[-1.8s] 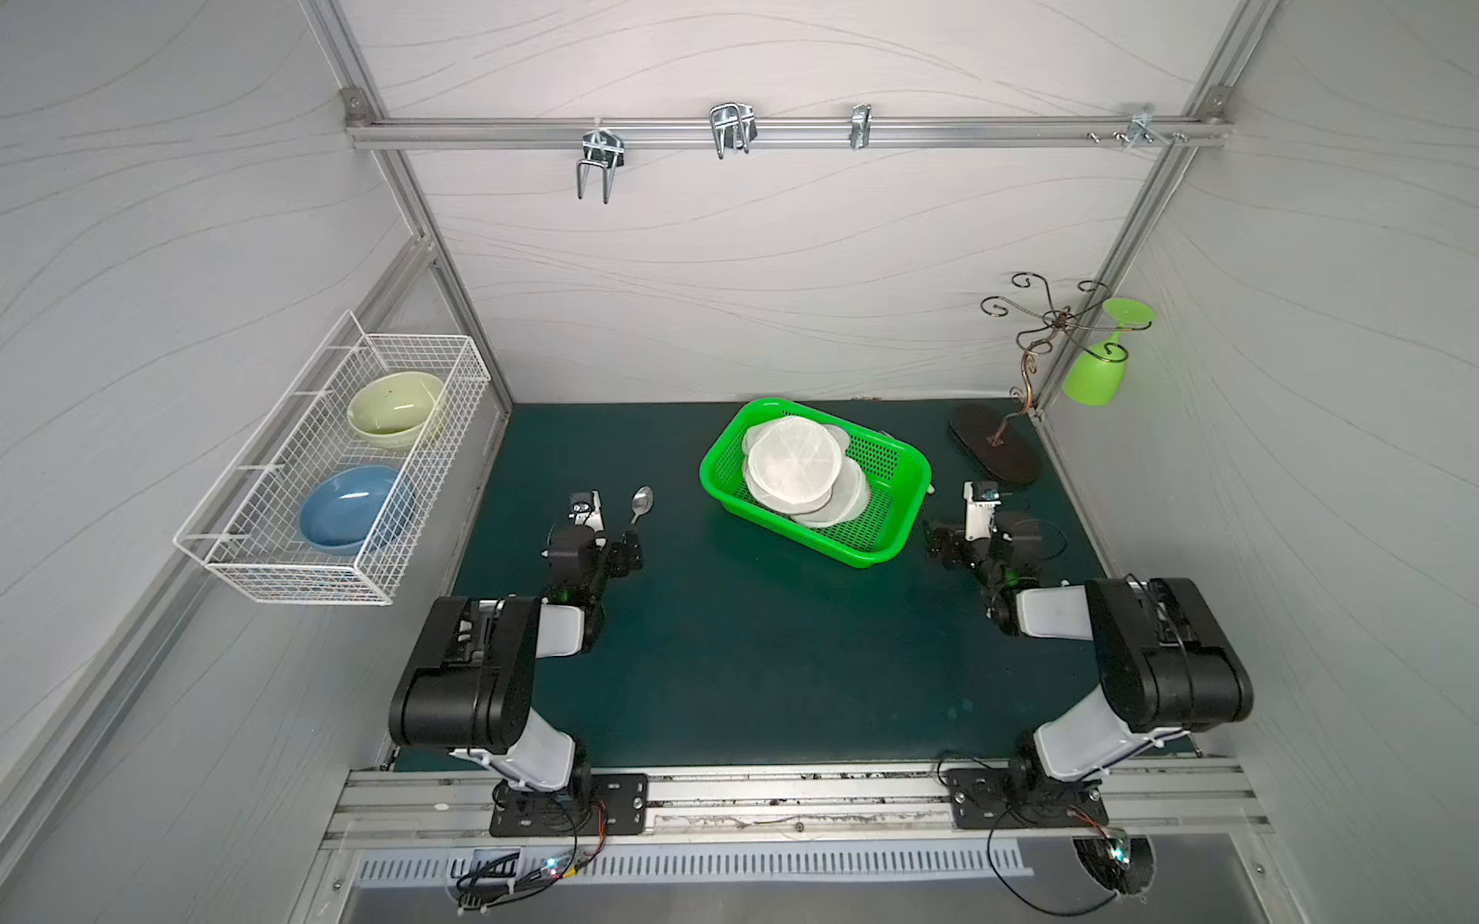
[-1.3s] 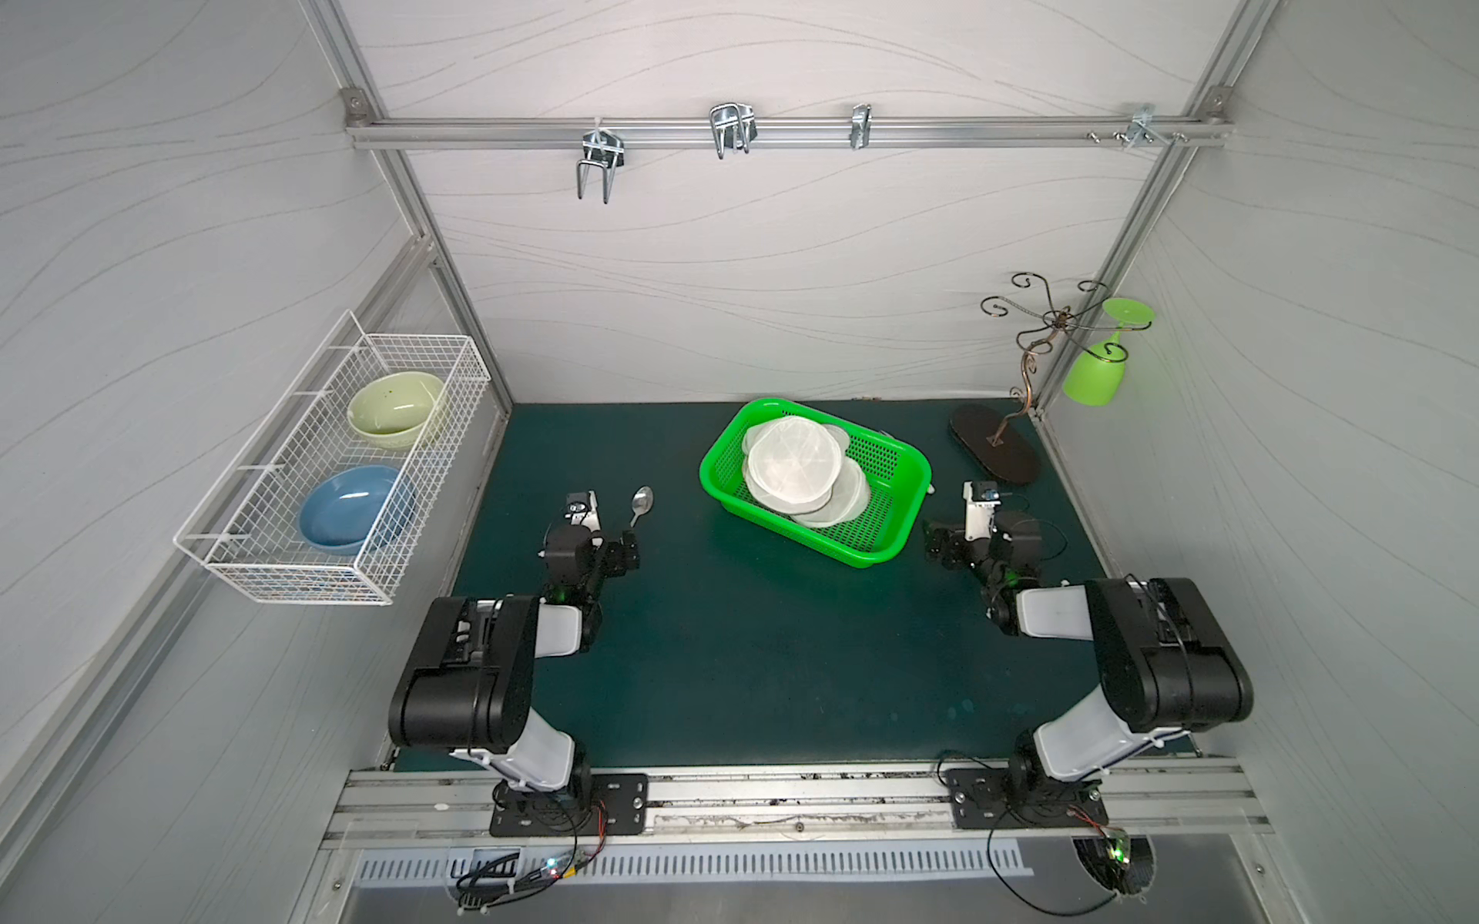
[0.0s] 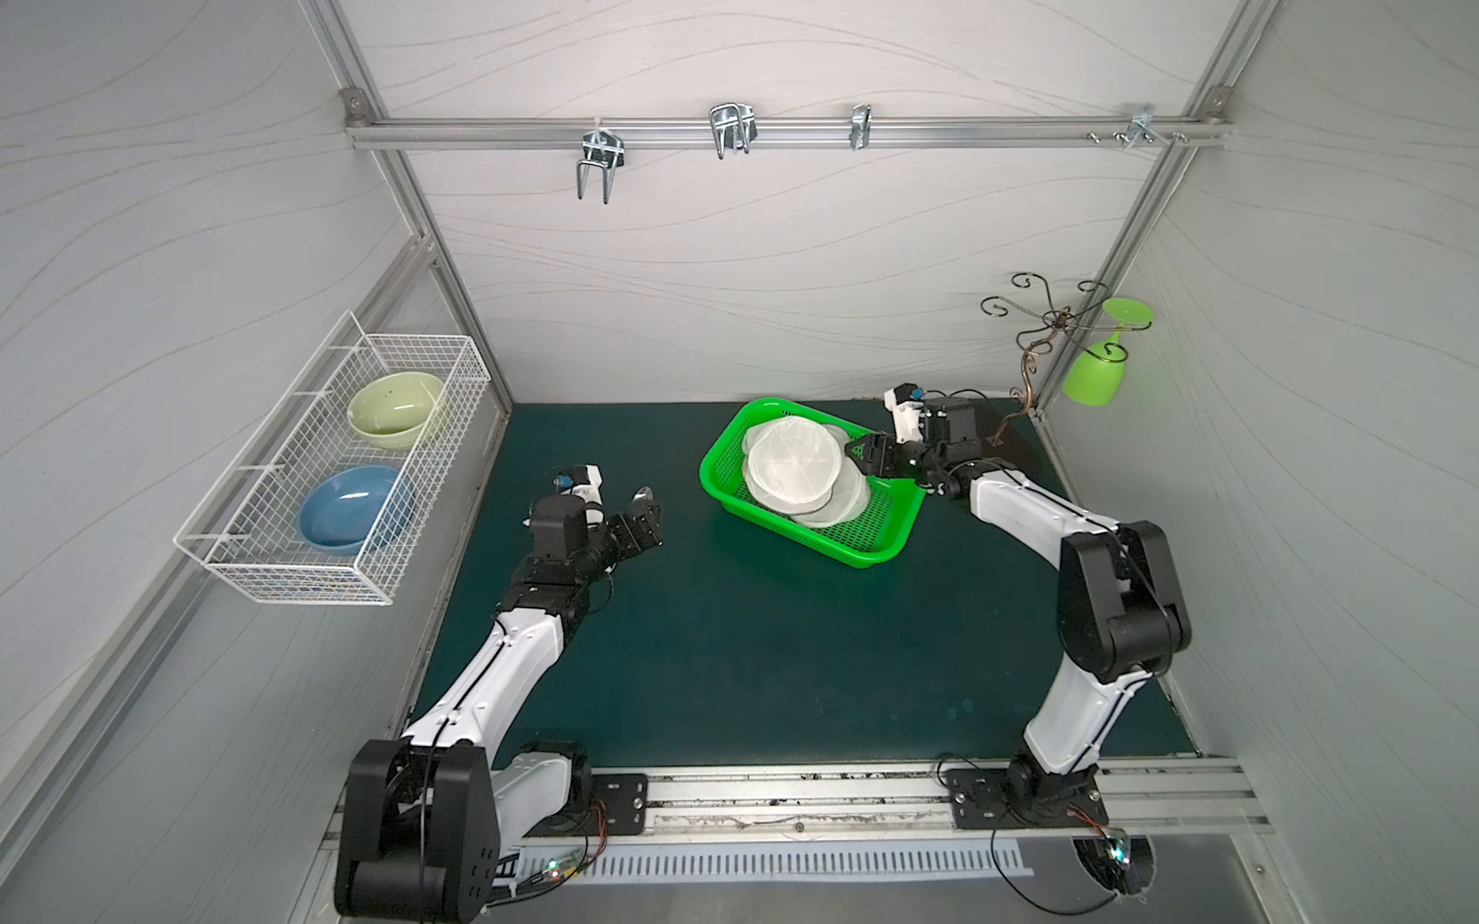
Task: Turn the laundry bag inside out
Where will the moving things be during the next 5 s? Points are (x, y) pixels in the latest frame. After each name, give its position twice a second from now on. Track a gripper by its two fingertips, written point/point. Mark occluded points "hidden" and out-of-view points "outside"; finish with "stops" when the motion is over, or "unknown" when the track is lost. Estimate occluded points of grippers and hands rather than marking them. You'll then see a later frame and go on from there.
white mesh laundry bag: (793, 464) (790, 464) (809, 425) (824, 431) (820, 447) (813, 460) (813, 467) (806, 481) (811, 511) (827, 565) (827, 601)
robot's left gripper: (619, 520)/(662, 505) (635, 512)/(674, 504) (669, 492)/(712, 507) (744, 466)/(776, 526) (792, 483)/(804, 528) (793, 480)/(795, 490) (781, 461)/(781, 462) (731, 416)/(732, 417) (760, 487)/(760, 488) (773, 539)/(773, 541) (774, 570)/(773, 571)
robot's right gripper: (845, 447)/(872, 448) (821, 442)/(828, 441) (843, 406)/(845, 406) (879, 400)/(881, 400) (858, 432)/(859, 433) (846, 433)/(847, 434) (861, 403)/(885, 417) (905, 486)/(951, 455) (869, 526)/(903, 470) (846, 529)/(871, 463) (839, 542)/(856, 473)

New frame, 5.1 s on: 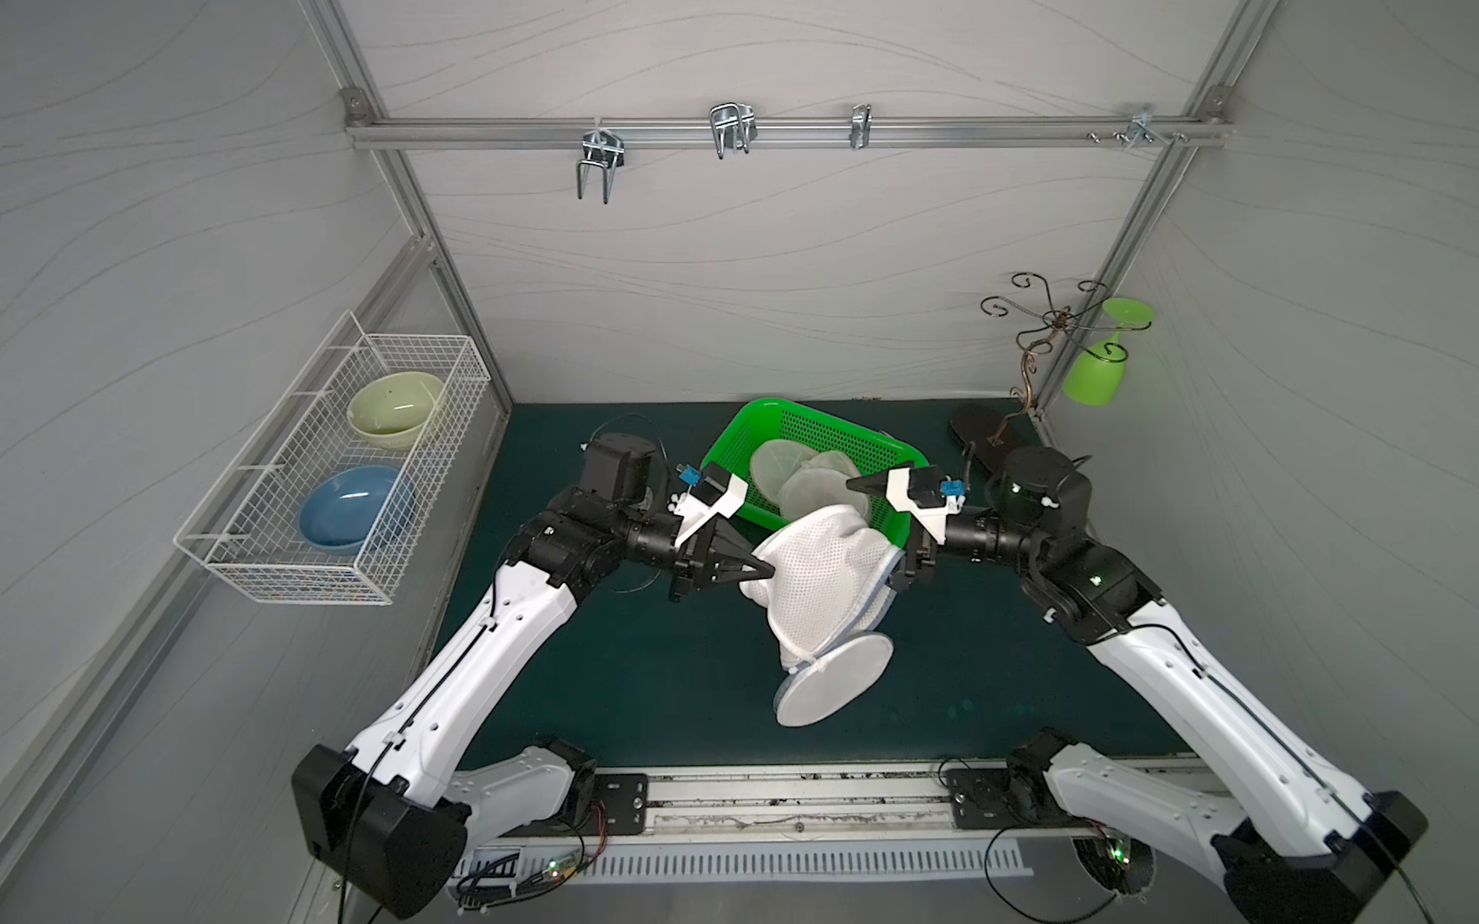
white mesh laundry bag: (825, 603) (830, 614) (843, 571) (839, 566) (835, 562) (827, 567) (817, 579) (820, 608) (833, 598) (845, 588) (859, 573)
robot's left gripper: (774, 571)/(774, 572) (773, 567)/(771, 583) (719, 508)/(754, 567) (783, 506)/(823, 559) (798, 496)/(841, 549) (814, 494)/(834, 515) (798, 503)/(798, 503) (798, 533)/(798, 533) (803, 523)/(815, 553) (751, 499)/(789, 538) (783, 531)/(822, 577)
robot's right gripper: (836, 554)/(846, 487) (833, 563)/(832, 556) (848, 505)/(850, 503) (843, 489)/(846, 488) (849, 487)/(852, 487) (848, 487)/(851, 487) (846, 529)/(848, 526) (846, 586)/(846, 582) (850, 606)/(851, 602) (862, 567)/(865, 566) (880, 537)/(883, 537)

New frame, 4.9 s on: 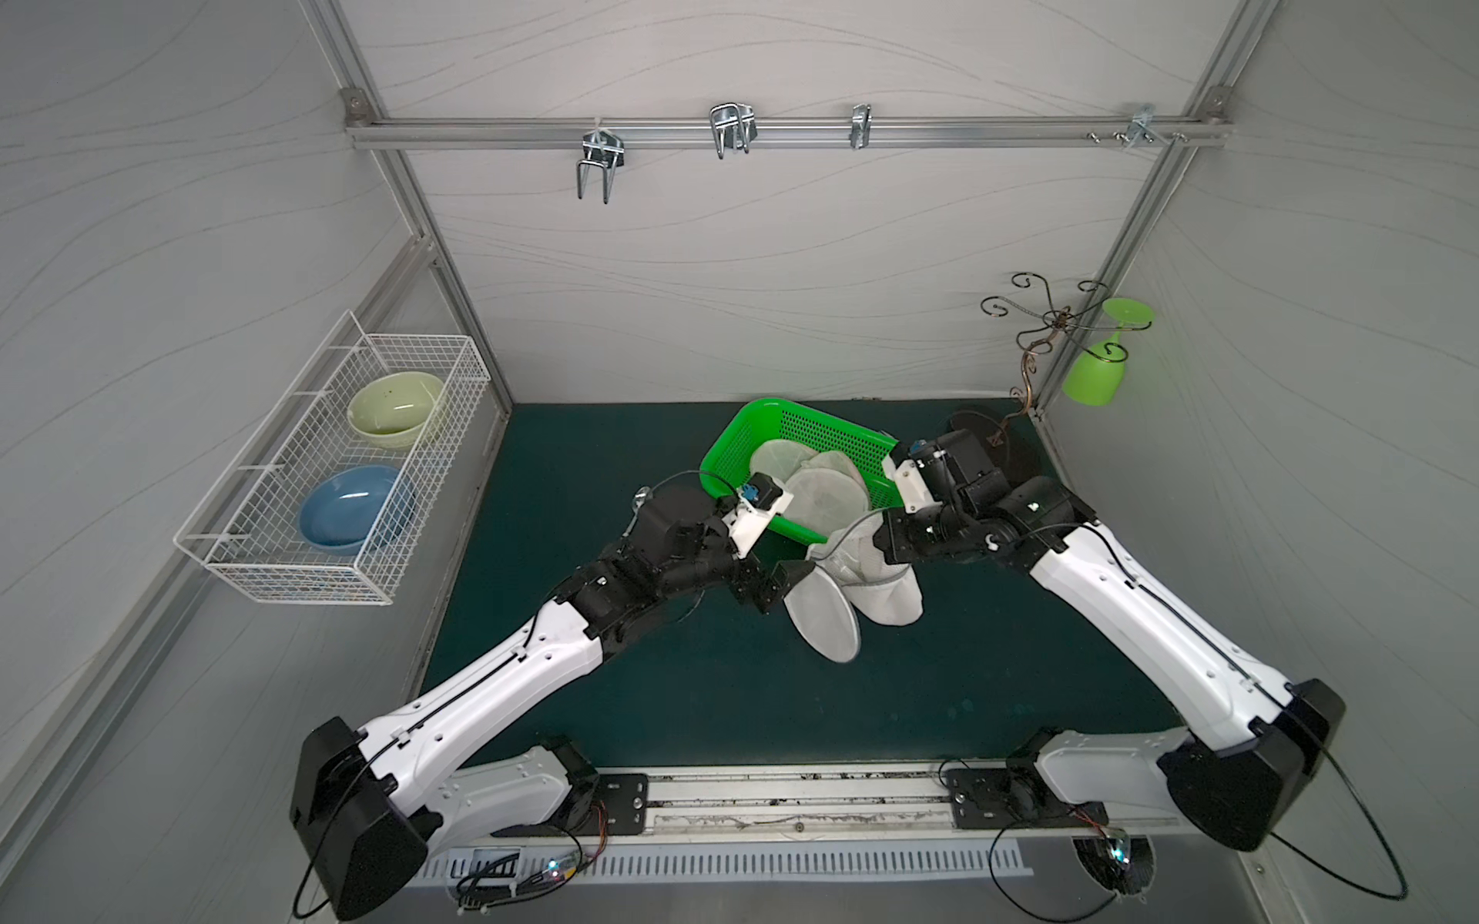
white mesh laundry bag: (855, 580) (873, 547) (867, 536) (864, 540) (846, 552) (846, 575) (844, 586) (839, 583) (837, 580) (828, 591) (816, 610)
robot's left gripper: (773, 516)/(812, 563) (799, 576)/(845, 625) (808, 572)/(854, 621) (809, 537)/(831, 559) (779, 526)/(779, 526) (752, 535)/(752, 535) (765, 555)/(770, 560) (716, 535)/(754, 567) (688, 550)/(724, 586) (731, 517)/(761, 563) (789, 556)/(798, 587)
robot's right gripper: (876, 542)/(879, 541) (904, 509)/(908, 509) (903, 500)/(906, 502) (910, 499)/(913, 501) (896, 540)/(899, 539) (862, 587)/(863, 584) (854, 607)/(854, 603) (847, 579)/(849, 577) (852, 570)/(854, 569) (840, 589)/(841, 587) (836, 612)/(836, 609)

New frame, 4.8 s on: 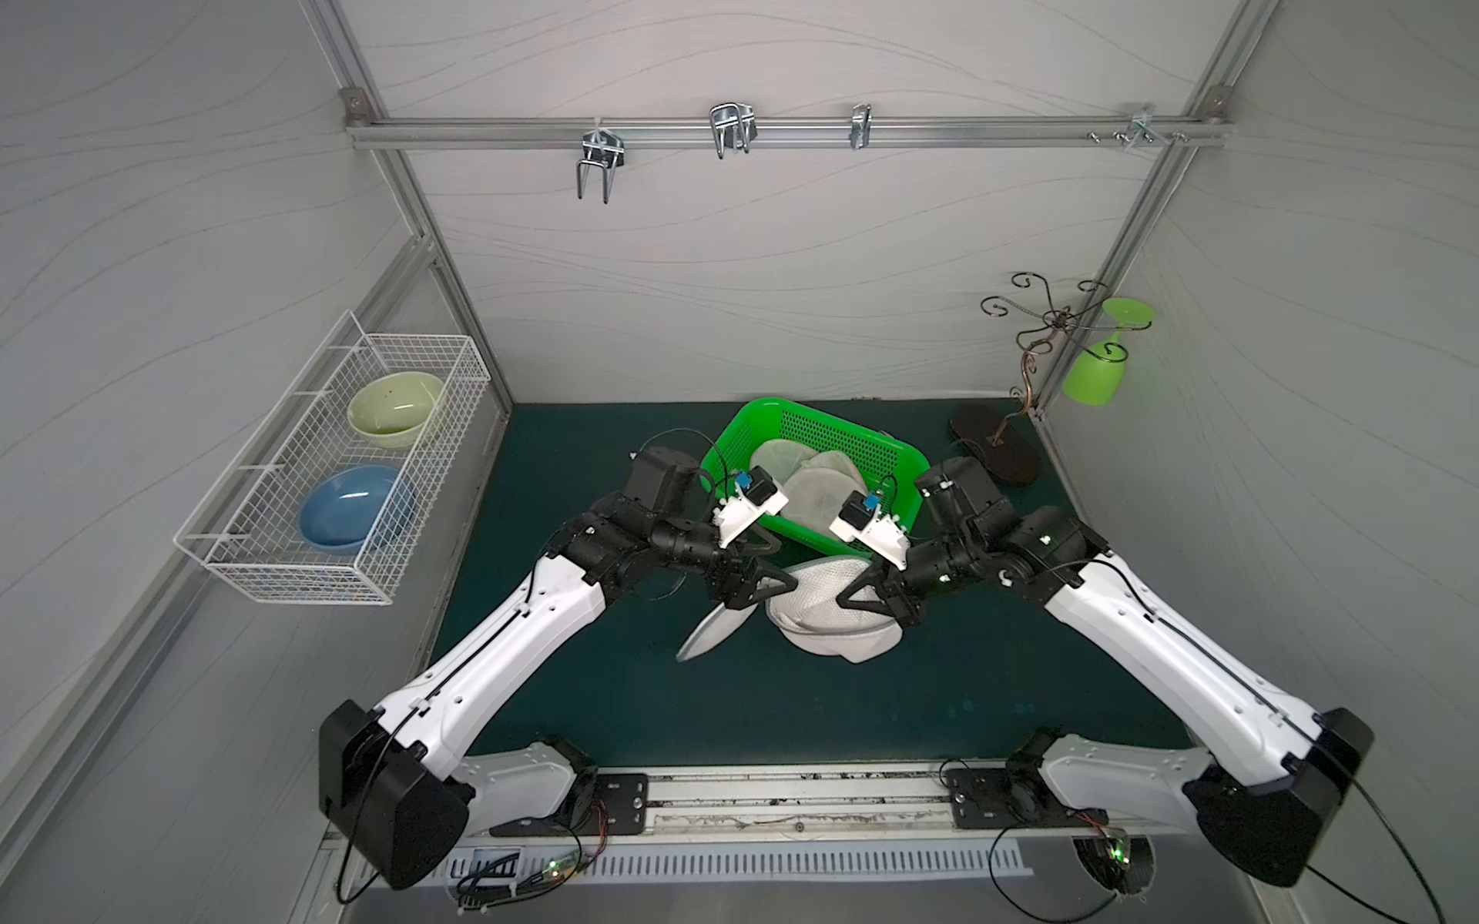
robot's left gripper: (781, 548)/(796, 585) (796, 571)/(800, 589) (796, 581)/(798, 597) (794, 582)/(794, 582) (789, 560)/(789, 560) (793, 572)/(793, 574) (736, 520)/(761, 545) (727, 513)/(744, 539) (815, 622)/(815, 635) (817, 605)/(823, 632) (799, 558)/(814, 594)

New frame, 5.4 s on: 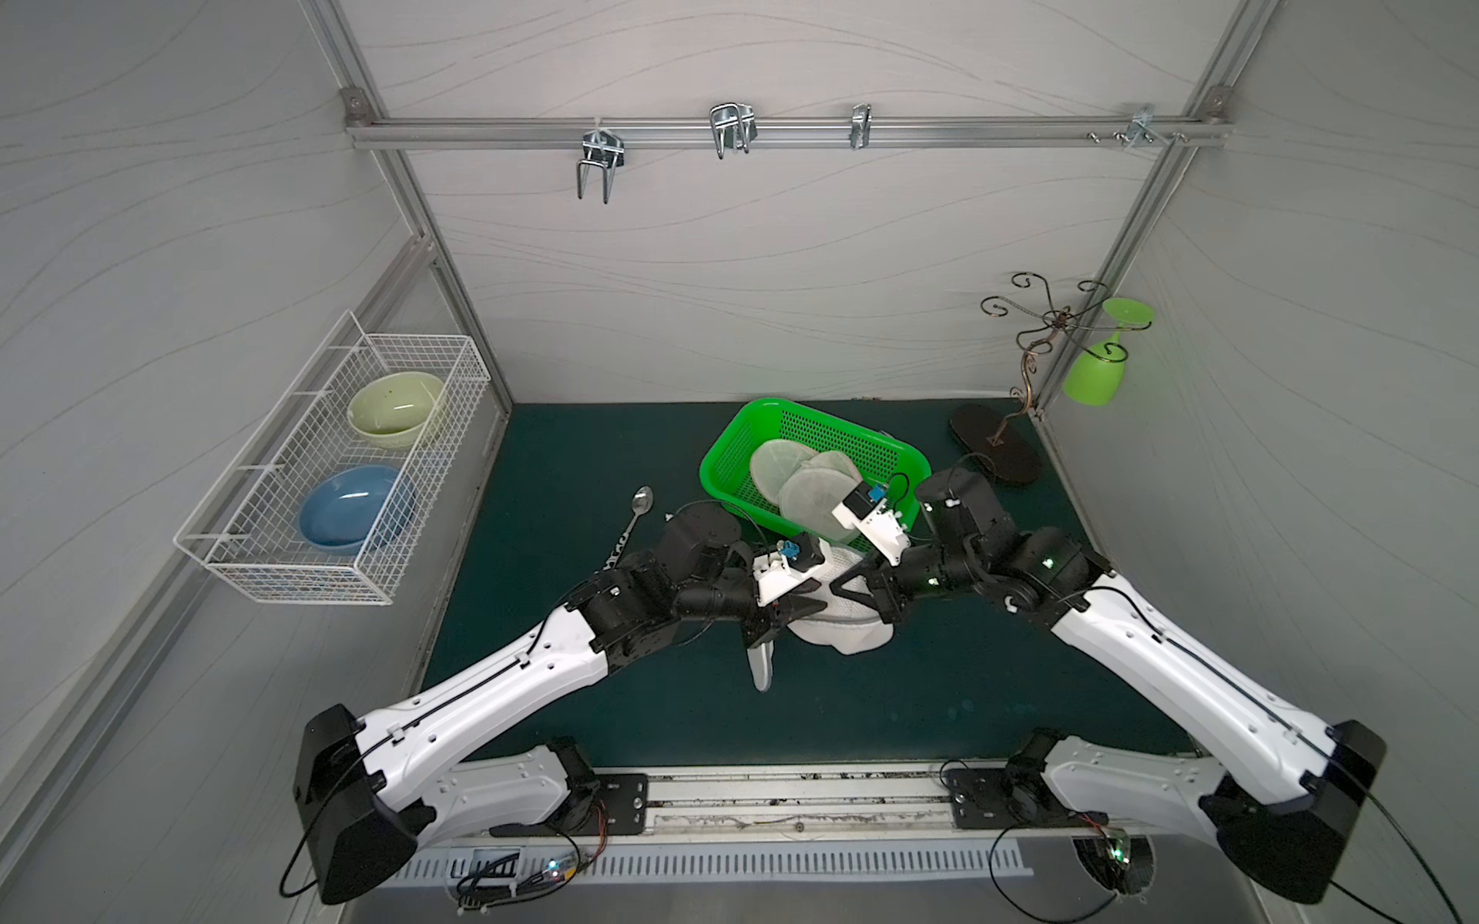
white mesh laundry bag: (825, 605) (825, 603) (825, 605) (826, 611) (821, 632) (825, 627) (827, 625) (824, 630) (820, 635) (810, 628) (799, 621)
robot's left gripper: (821, 589)/(825, 606) (818, 563)/(833, 604) (813, 560)/(831, 611) (810, 553)/(831, 609) (816, 575)/(829, 623) (796, 552)/(816, 601) (818, 581)/(829, 627) (816, 575)/(829, 624) (826, 615)/(828, 627) (826, 621)/(826, 623) (808, 591)/(808, 593)
robot's right gripper: (832, 589)/(834, 587) (830, 585)/(832, 583) (832, 590)/(834, 588) (833, 598)/(835, 595) (840, 617)/(841, 613) (842, 600)/(843, 598) (835, 607)/(836, 605) (835, 619)/(835, 616) (836, 623)/(837, 620) (838, 616)/(848, 580) (866, 603)/(885, 571)

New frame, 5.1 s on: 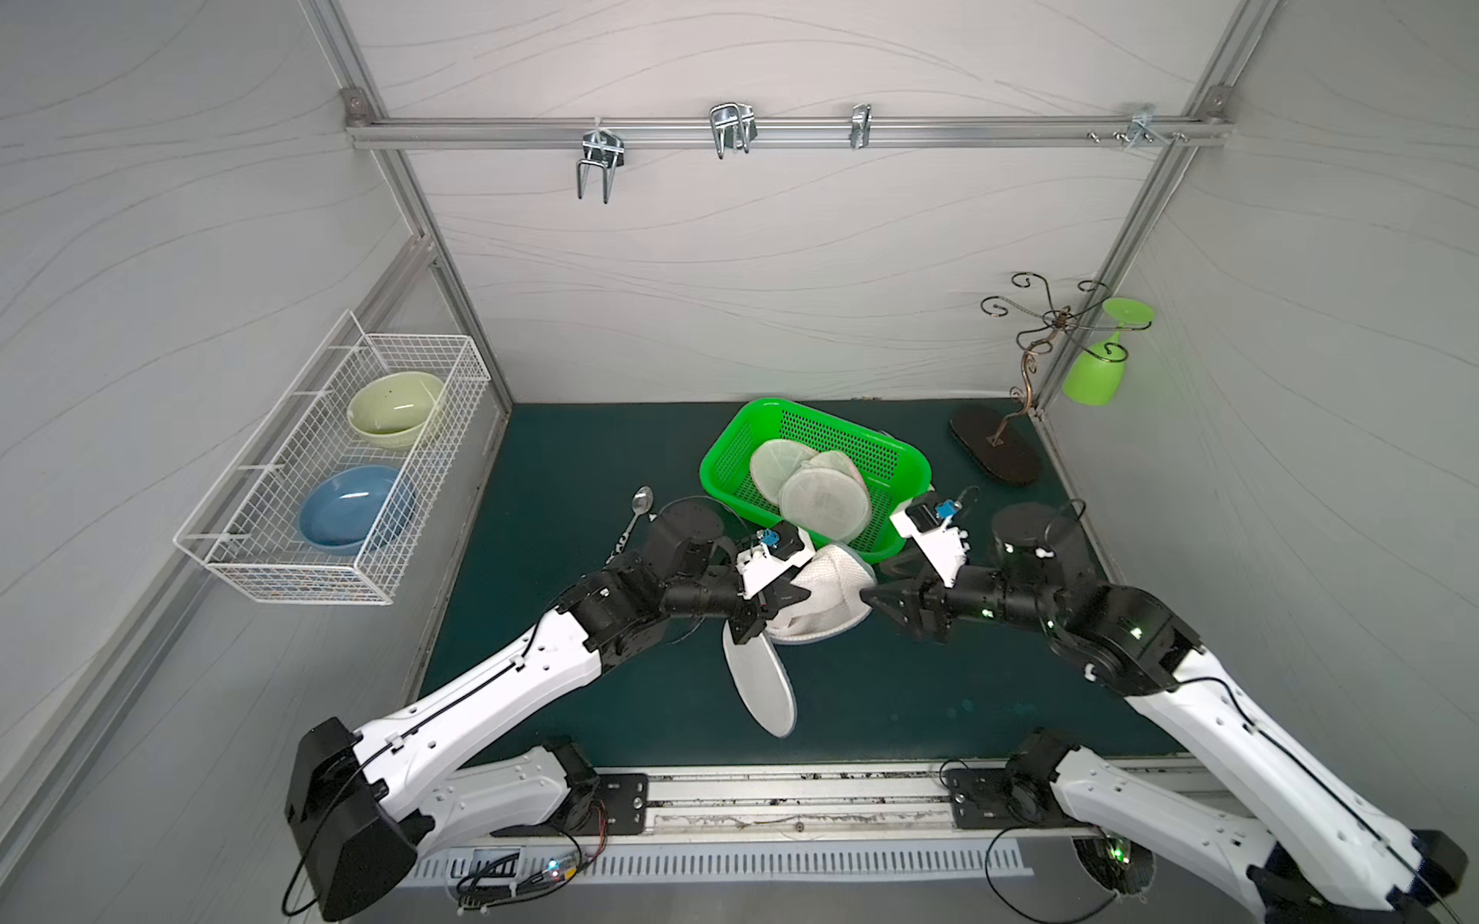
white mesh laundry bag: (797, 619) (804, 617) (793, 640) (806, 601) (806, 591) (806, 591) (809, 593) (823, 598) (813, 591) (797, 545) (800, 543)
robot's left gripper: (808, 592)/(809, 594) (806, 598)/(807, 600) (797, 619)/(798, 621) (805, 582)/(806, 584) (809, 575)/(810, 576) (809, 575)/(810, 577) (809, 575)/(810, 576) (820, 595)/(821, 597) (824, 567)/(825, 569) (808, 521)/(810, 523) (816, 518)/(817, 519)
robot's right gripper: (861, 594)/(879, 567) (864, 553)/(866, 552) (843, 582)/(851, 574) (887, 515)/(916, 508) (858, 549)/(878, 547) (863, 531)/(865, 531) (854, 530)/(867, 528) (881, 524)/(882, 524) (858, 566)/(868, 565) (897, 511)/(912, 517) (861, 509)/(871, 516)

